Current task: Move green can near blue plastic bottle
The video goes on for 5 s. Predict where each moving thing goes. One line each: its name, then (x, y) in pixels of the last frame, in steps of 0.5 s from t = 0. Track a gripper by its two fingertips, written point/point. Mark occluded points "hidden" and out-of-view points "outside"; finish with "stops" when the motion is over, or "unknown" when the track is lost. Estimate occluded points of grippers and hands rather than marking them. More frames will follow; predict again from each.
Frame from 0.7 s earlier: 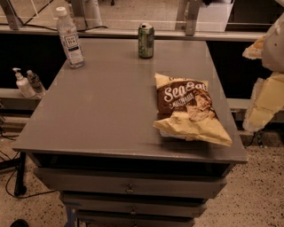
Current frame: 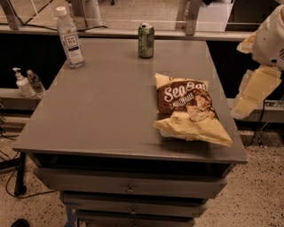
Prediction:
green can: (146, 41) (146, 41) (146, 41) (146, 41) (146, 41) (146, 41) (146, 41) (146, 41) (146, 41) (147, 39) (142, 37)
robot gripper: (236, 115)/(238, 48) (212, 95)/(226, 41) (194, 81)/(217, 35) (183, 74)/(210, 32) (178, 73)/(205, 32) (156, 66)/(181, 30) (143, 59)/(166, 29) (137, 53)/(157, 29) (136, 46)/(150, 31) (137, 40)/(144, 33) (132, 37)/(138, 31)

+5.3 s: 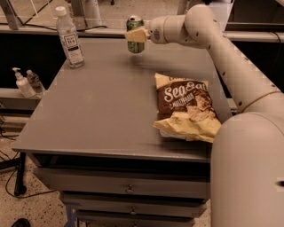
green can: (135, 35) (118, 36) (101, 38) (92, 43) (87, 47) (87, 51) stops
robot gripper: (126, 35)/(131, 29) (108, 38)/(114, 30) (91, 40)/(96, 31) (81, 45)/(88, 37) (77, 50)/(83, 41) (77, 54)/(83, 44) (77, 56)/(83, 46) (77, 57)/(85, 44) (76, 62)/(89, 40) (87, 64)/(104, 34) (107, 57)/(126, 27)

